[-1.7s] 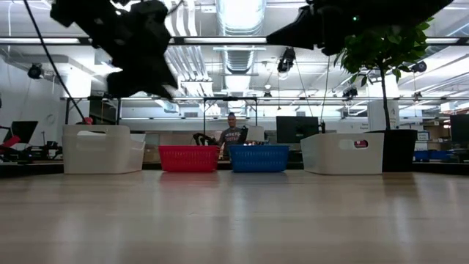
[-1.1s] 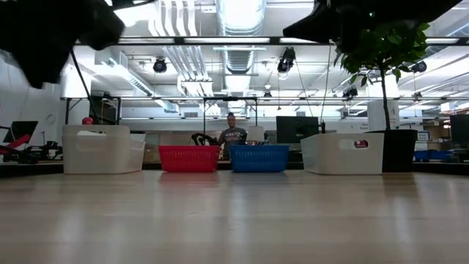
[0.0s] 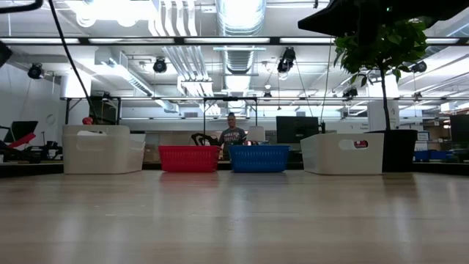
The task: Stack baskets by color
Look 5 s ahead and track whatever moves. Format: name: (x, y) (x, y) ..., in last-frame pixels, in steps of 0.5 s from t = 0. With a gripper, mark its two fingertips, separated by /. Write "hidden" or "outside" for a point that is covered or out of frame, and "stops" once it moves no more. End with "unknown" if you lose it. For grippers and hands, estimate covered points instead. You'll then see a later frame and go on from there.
red plastic basket: hidden hidden hidden hidden (107, 57) (186, 65) (201, 97) (195, 127) (193, 131) (191, 134) (189, 151)
robot's left gripper: outside outside outside outside (135, 19)/(135, 19) (182, 53)/(182, 53) (188, 105)/(188, 105) (182, 132)/(182, 132) (182, 133)/(182, 133) (182, 133)/(182, 134) (185, 121)/(182, 123)
robot's right gripper: (298, 24)/(298, 24) (298, 25)/(298, 25) (299, 27)/(299, 27) (299, 27)/(299, 27) (304, 29)/(304, 29) (313, 28)/(313, 28) (315, 25)/(315, 25) (315, 27)/(315, 27) stops

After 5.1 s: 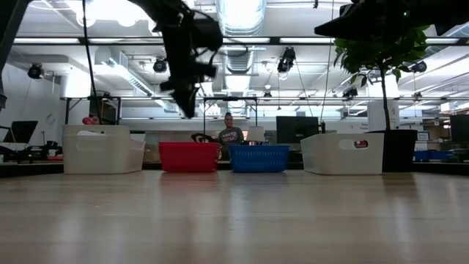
robot's left gripper: (192, 115)/(189, 117) (225, 45)/(224, 44) (219, 25)/(218, 23) (218, 27)/(217, 26) (219, 20)/(219, 19) outside outside outside outside outside outside
robot's right gripper: (315, 30)/(315, 30) (314, 35)/(314, 35) (308, 47)/(308, 47) (331, 14)/(331, 14) outside outside outside outside (392, 133)/(391, 133) (307, 136)/(314, 138) (309, 83)/(307, 92)

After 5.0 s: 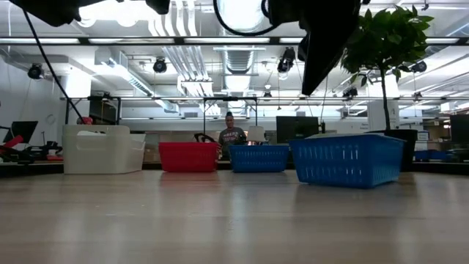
blue plastic basket: (347, 160) (347, 160) (347, 160) (347, 160) (347, 160) (339, 150) (299, 98) (277, 88) (268, 108) (259, 127) (256, 142)
robot's right gripper: (309, 83)/(307, 92) (401, 75)/(383, 82) (403, 116)/(379, 118) (384, 118)/(365, 117) (417, 113)/(394, 114) (391, 155)/(382, 154) (317, 85)/(317, 85) (261, 68)/(261, 68) (242, 85)/(242, 85) (251, 121)/(251, 121) (250, 131)/(250, 131)

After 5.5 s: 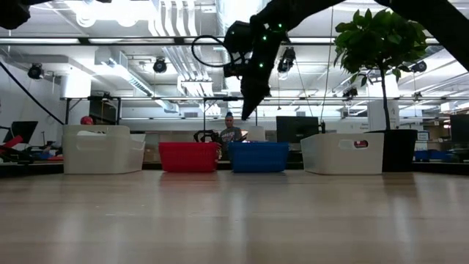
red plastic basket: (189, 155) (189, 155) (189, 155) (189, 155) (187, 155) (177, 155) (170, 155) stops
red plastic basket: (189, 158) (189, 158) (189, 158) (189, 158) (187, 158) (178, 158) (171, 158) stops
blue plastic basket: (259, 155) (259, 155) (259, 155) (259, 155) (255, 155) (239, 155) (229, 155) stops
blue plastic basket: (259, 158) (259, 158) (259, 158) (259, 158) (255, 158) (239, 158) (230, 158) stops
white bin with handles: (342, 153) (342, 153) (342, 153) (342, 153) (336, 152) (304, 146) (282, 147) (285, 152) stops
robot's left gripper: outside outside outside (194, 27)/(194, 25) outside outside outside (187, 1)/outside (205, 63)/(205, 63) (187, 124)/(187, 124) (189, 144)/(189, 144)
robot's right gripper: (244, 119)/(244, 118) (239, 107)/(239, 107) (298, 88)/(297, 88) (343, 122)/(337, 119) (337, 141)/(335, 137) (300, 128)/(300, 128) (259, 138)/(259, 138) (263, 127)/(262, 129) (303, 85)/(300, 90) (316, 69)/(314, 71) (316, 70)/(315, 71)

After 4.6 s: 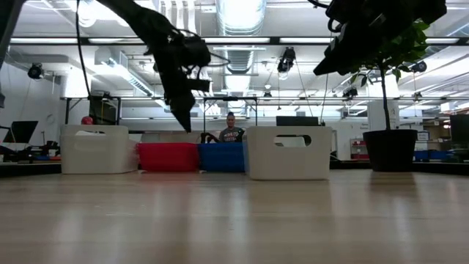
blue plastic basket: (227, 155) (229, 155) (234, 155) (234, 155) (234, 155) (236, 155) (237, 155) stops
blue plastic basket: (227, 158) (229, 158) (234, 158) (234, 158) (234, 158) (236, 158) (237, 158) stops
robot's left gripper: (188, 131)/(188, 131) (196, 142)/(196, 142) (199, 119)/(199, 119) (201, 130)/(201, 130) (234, 135)/(234, 135) (245, 142)/(245, 142) (244, 126)/(244, 126) (244, 143)/(244, 143) (245, 121)/(245, 121) (258, 73)/(258, 73) (287, 74)/(287, 72)
robot's right gripper: (316, 69)/(315, 70) (316, 70)/(315, 71) (318, 72)/(316, 73) (318, 72)/(316, 73) (317, 72)/(316, 73) (317, 72)/(316, 73) (317, 72)/(316, 73) (317, 72)/(316, 73) (319, 76)/(318, 77) (316, 74)/(315, 75) (326, 49)/(319, 54)

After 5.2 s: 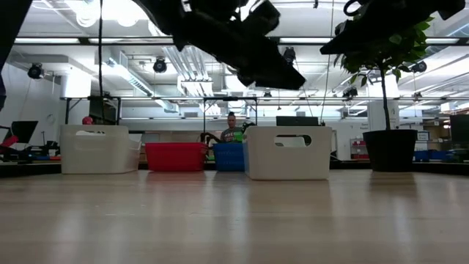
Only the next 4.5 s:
white bin with handles: (287, 153) (287, 153) (287, 153) (287, 153) (288, 153) (264, 121) (219, 86) (126, 80) (98, 91) (101, 104)
robot's left gripper: (296, 85)/(299, 81) (300, 102)/(304, 94) (298, 106)/(306, 102) (313, 122)/(323, 120) (314, 133)/(316, 132) (315, 105)/(315, 105) (238, 70)/(238, 70) (135, 71)/(135, 71) (113, 77)/(113, 77) (115, 97)/(115, 97)
robot's right gripper: (330, 43)/(321, 50) (331, 45)/(322, 51) (331, 45)/(322, 52) (333, 52)/(324, 58) (333, 52)/(324, 58) (333, 52)/(324, 59) (334, 56)/(325, 62) (330, 58)/(322, 64) (328, 55)/(319, 60) (326, 52)/(317, 57)

